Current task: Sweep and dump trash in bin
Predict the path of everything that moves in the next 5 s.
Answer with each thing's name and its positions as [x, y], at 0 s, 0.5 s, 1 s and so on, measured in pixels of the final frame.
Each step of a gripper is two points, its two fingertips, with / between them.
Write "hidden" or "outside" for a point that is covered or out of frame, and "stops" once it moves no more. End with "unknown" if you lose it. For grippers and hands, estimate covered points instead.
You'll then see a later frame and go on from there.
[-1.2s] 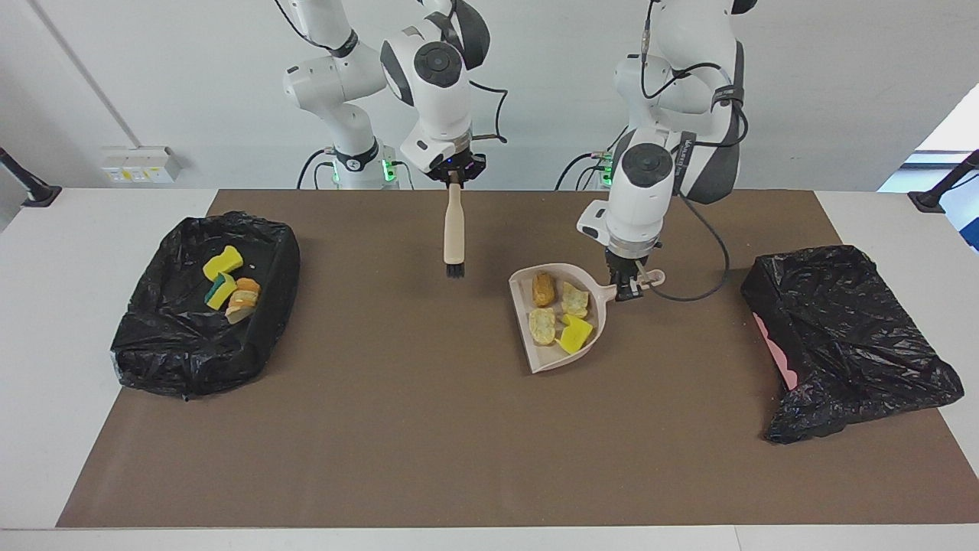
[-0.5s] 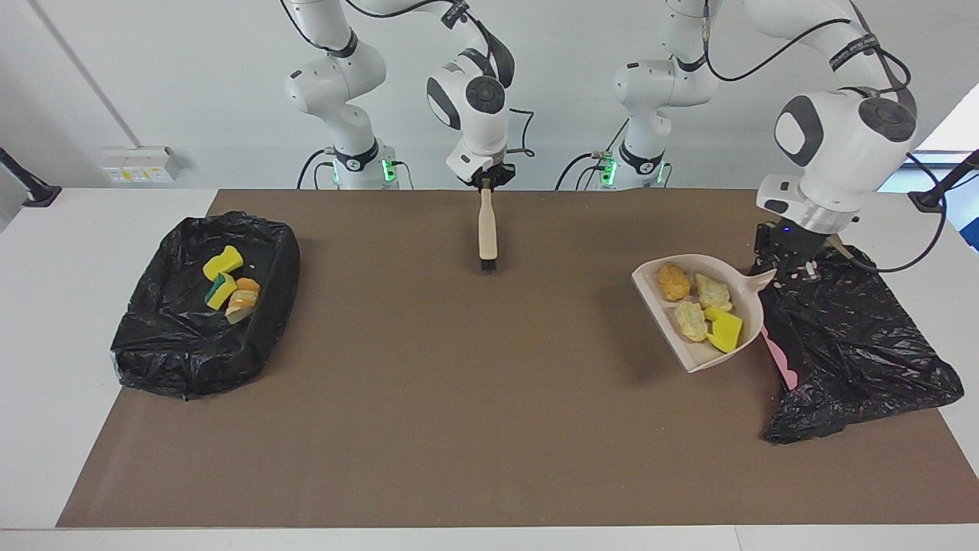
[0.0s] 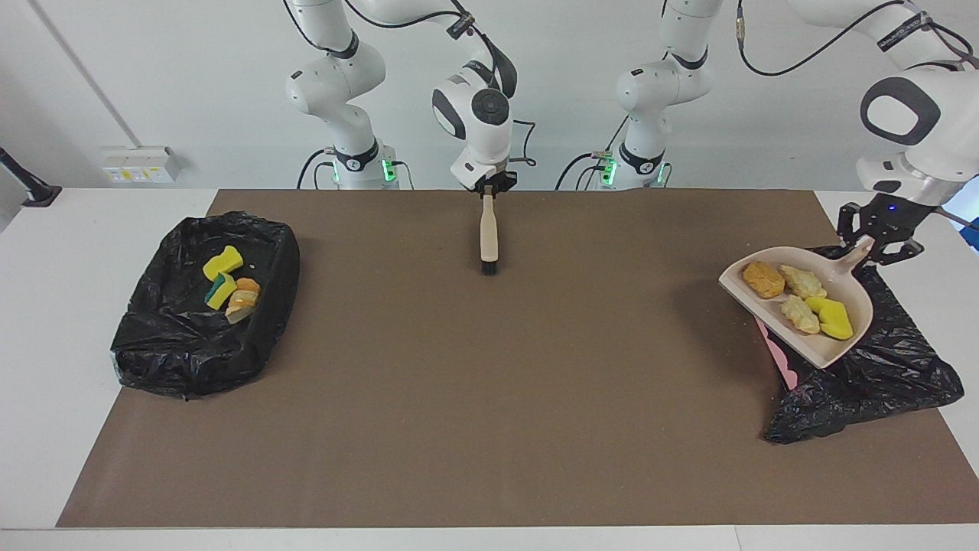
beige dustpan: [800, 302] [878, 279] [908, 274] [917, 270] [921, 263] [924, 251] [919, 250] [840, 273] [717, 306] [612, 340] [539, 374]
orange-brown nugget: [763, 279] [834, 260] [857, 256] [851, 257] [817, 277] [815, 277] [815, 277] hidden [815, 277] stops
golden pastry piece: [802, 282] [878, 259] [893, 257] [882, 259] [818, 308] [818, 308] [818, 308] hidden [818, 308] stops
pale yellow food piece: [800, 314] [870, 290] [885, 285] [875, 286] [864, 313] stops
yellow sponge piece: [832, 317] [909, 294] [923, 291] [917, 291] [915, 288] [904, 280] [864, 284] hidden [852, 285] stops
robot's left gripper: [847, 258]/[861, 268] [929, 232]/[945, 242] [977, 225]/outside outside outside outside outside [901, 212]/[918, 222] [742, 243]/[759, 250] [608, 285]/[622, 288] [521, 313]/[536, 313]
robot's right gripper: [483, 197]/[494, 197] [476, 201]/[512, 201] [426, 239]/[467, 241] [343, 262]/[387, 266] [261, 220]/[308, 229] [203, 151]/[256, 158] [208, 154]/[260, 159] [208, 152]/[260, 158] [205, 152]/[258, 158] [198, 158]/[255, 164] [200, 159]/[256, 164]

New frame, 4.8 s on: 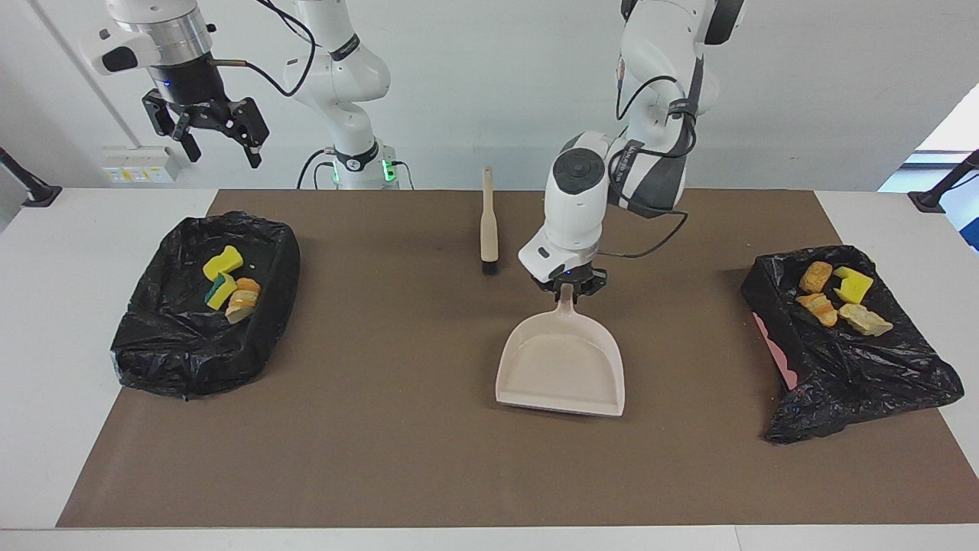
beige dustpan: [561, 360] [515, 389] [500, 386] stops
robot's left gripper: [558, 299]/[573, 301] [500, 332]/[515, 331] [485, 329]/[500, 328] [478, 326]/[509, 325] [549, 288]/[596, 289] [648, 251]/[700, 255] [740, 193]/[797, 199] [766, 174]/[826, 181] [758, 170]/[816, 176] stops
robot's right gripper: [199, 158]/[255, 164] [203, 159]/[258, 163] [200, 156]/[255, 161] [199, 155]/[255, 159] [199, 153]/[256, 156] [195, 153]/[253, 155] [193, 153]/[252, 155] [178, 152]/[235, 156] stops

